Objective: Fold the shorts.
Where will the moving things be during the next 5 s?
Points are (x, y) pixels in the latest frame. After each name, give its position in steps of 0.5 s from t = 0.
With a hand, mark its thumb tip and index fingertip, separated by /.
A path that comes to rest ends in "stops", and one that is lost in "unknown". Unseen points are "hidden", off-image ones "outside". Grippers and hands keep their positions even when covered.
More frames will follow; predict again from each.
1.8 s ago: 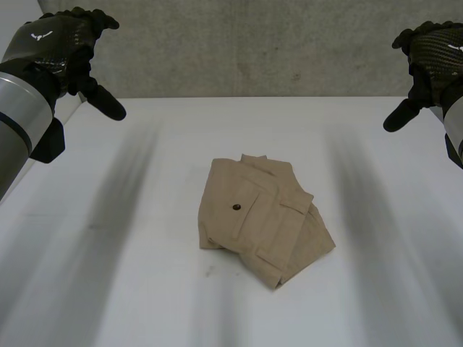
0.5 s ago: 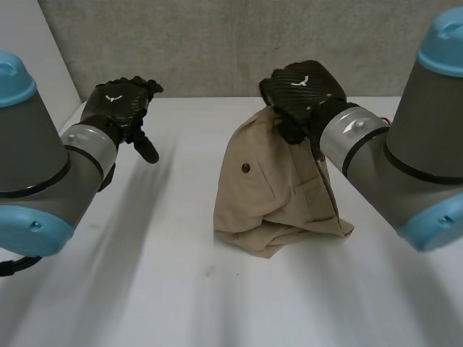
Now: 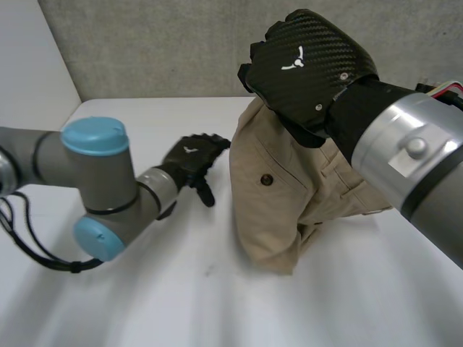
khaki shorts: (297, 177) (273, 150) (235, 140) (217, 179) (237, 210) (230, 195) stops
left robot hand: (211, 203)/(230, 144) (175, 129)/(187, 86) (153, 85)/(161, 52) outside (171, 127)/(180, 87) (187, 164)/(205, 99) (190, 227)/(206, 161) (142, 213)/(154, 162) (145, 208)/(165, 135) (160, 283)/(181, 217) (145, 281)/(161, 232)
right robot hand: (289, 132)/(252, 90) (339, 127)/(315, 90) (394, 86)/(381, 56) (390, 73)/(380, 49) (320, 138)/(308, 103) (319, 186)/(298, 136) (322, 239)/(300, 193) (323, 250)/(303, 210) (337, 245)/(318, 213) (337, 235)/(321, 210) (333, 231)/(323, 213)

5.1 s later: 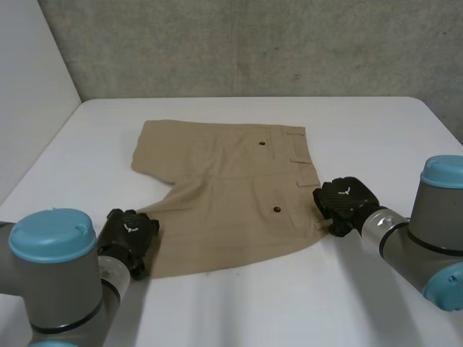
khaki shorts: (227, 195) (227, 190) (227, 184) (228, 172) (234, 140) (245, 193) (247, 208) (247, 208) (247, 208) (244, 203) (241, 188)
left robot hand: (140, 275)/(156, 230) (137, 259)/(152, 220) (131, 235)/(141, 208) (133, 224)/(142, 202) outside (147, 116)/(151, 96) (161, 118)/(169, 62) (176, 219)/(186, 170) (184, 288)/(193, 256) (166, 247)/(174, 223) (152, 192)/(161, 157)
right robot hand: (333, 231)/(323, 213) (335, 241)/(313, 197) (321, 242)/(306, 213) (333, 191)/(325, 173) (396, 56)/(392, 36) (355, 113)/(349, 93) (336, 147)/(321, 97) (352, 208)/(332, 168) (364, 246)/(346, 224) (349, 242)/(336, 227) (329, 223)/(319, 205)

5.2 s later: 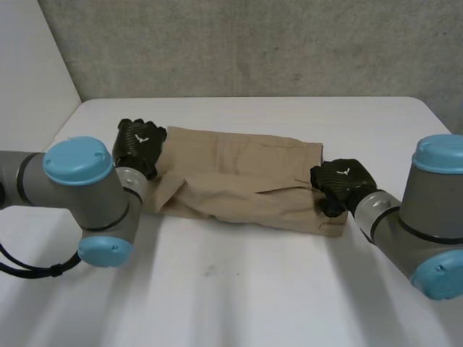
khaki shorts: (241, 181) (241, 184) (238, 185) (236, 186) (238, 198) (246, 224) (251, 227) (253, 213) (257, 209) (275, 214) (293, 218)
left robot hand: (153, 176)/(163, 134) (150, 232)/(156, 181) (141, 228)/(147, 189) (133, 225)/(138, 197) (130, 223)/(139, 201) (134, 223)/(152, 198) (155, 195)/(176, 164) (186, 150)/(206, 110) (183, 147)/(201, 88) (172, 182)/(186, 118) (161, 216)/(171, 148)
right robot hand: (323, 207)/(316, 187) (317, 215)/(307, 194) (318, 212)/(310, 193) (320, 210)/(312, 192) (329, 215)/(318, 197) (350, 231)/(328, 212) (357, 206)/(335, 176) (354, 153)/(338, 106) (364, 180)/(350, 124) (394, 192)/(379, 153) (423, 205)/(409, 182)

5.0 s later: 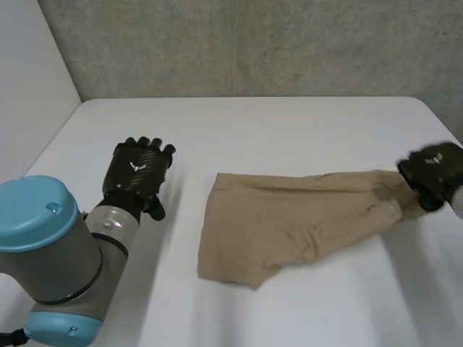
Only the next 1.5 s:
khaki shorts: (293, 218) (248, 226) (246, 229) (248, 231)
left robot hand: (161, 216)/(171, 148) (140, 194)/(147, 123) (186, 205)/(192, 142) (209, 216)/(220, 154)
right robot hand: (423, 205)/(409, 182) (248, 247)/(200, 200) (263, 220)/(238, 161) (295, 212)/(274, 155)

